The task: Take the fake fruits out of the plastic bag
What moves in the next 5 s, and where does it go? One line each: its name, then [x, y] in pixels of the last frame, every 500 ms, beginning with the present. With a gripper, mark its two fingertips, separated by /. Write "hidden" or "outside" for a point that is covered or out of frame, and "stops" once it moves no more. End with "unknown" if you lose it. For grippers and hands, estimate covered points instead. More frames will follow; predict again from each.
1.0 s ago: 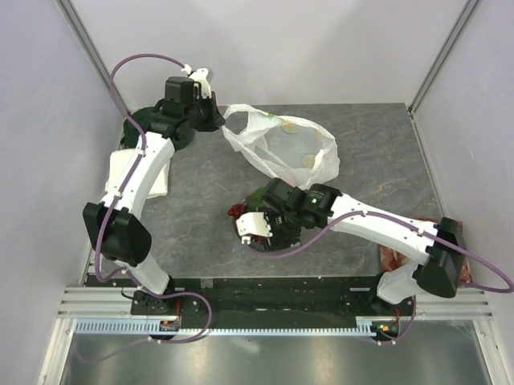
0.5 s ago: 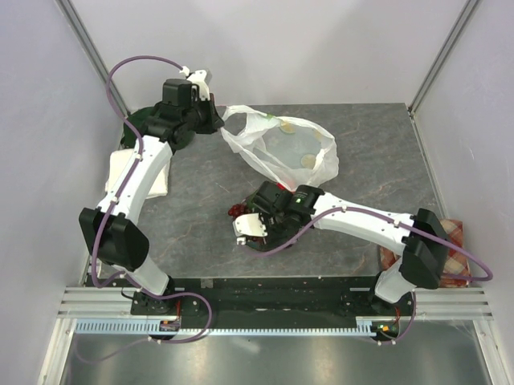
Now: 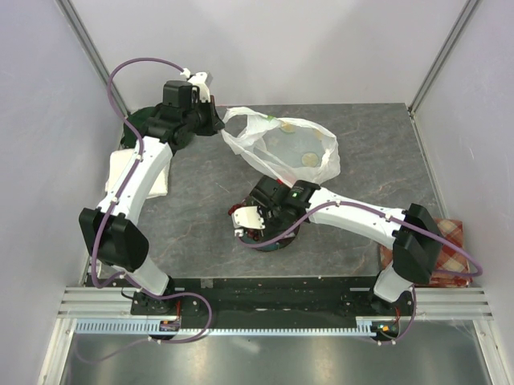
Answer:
white plastic bag: [288, 145] [289, 144] [289, 142] [287, 139] [286, 135] [286, 137] [284, 141] [295, 120] [293, 126] [296, 120] [296, 121]
red apple: [283, 188] [284, 186] hidden [284, 184] [284, 184] [289, 185] [298, 186] [308, 180] [313, 188] [313, 200] [311, 195]
robot's left gripper: [224, 125]/[224, 125] [225, 125]/[225, 125] [225, 125]/[225, 125] [231, 116]/[231, 116] [245, 103]/[245, 103] [240, 73]/[240, 73] [238, 79]/[241, 78] [229, 90]/[232, 90] [222, 121]/[230, 120] [211, 131]/[220, 131] [209, 135]/[218, 135]
robot's right gripper: [280, 233]/[275, 212] [282, 234]/[276, 206] [280, 227]/[274, 199] [285, 204]/[289, 176] [279, 175]/[290, 157] [263, 185]/[271, 167] [275, 164]/[287, 150] [281, 176]/[294, 155] [283, 189]/[291, 175] [298, 190]/[309, 171] [308, 201]/[319, 183]

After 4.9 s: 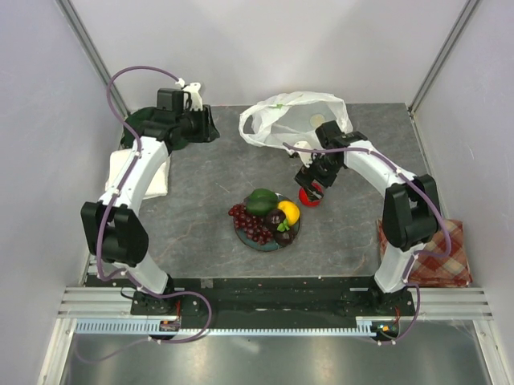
red apple: [311, 195] [311, 194] [298, 168] [290, 181] [285, 191] [284, 194] stops
robot's right gripper: [309, 201]/[320, 183] [307, 204]/[317, 188] [294, 177]/[303, 163] [286, 190]/[293, 179] [282, 200]/[288, 189] [280, 206]/[287, 193] [282, 205]/[288, 192] [283, 203]/[289, 190] [284, 200]/[290, 186] [284, 194]/[291, 180] [293, 164]/[307, 149]

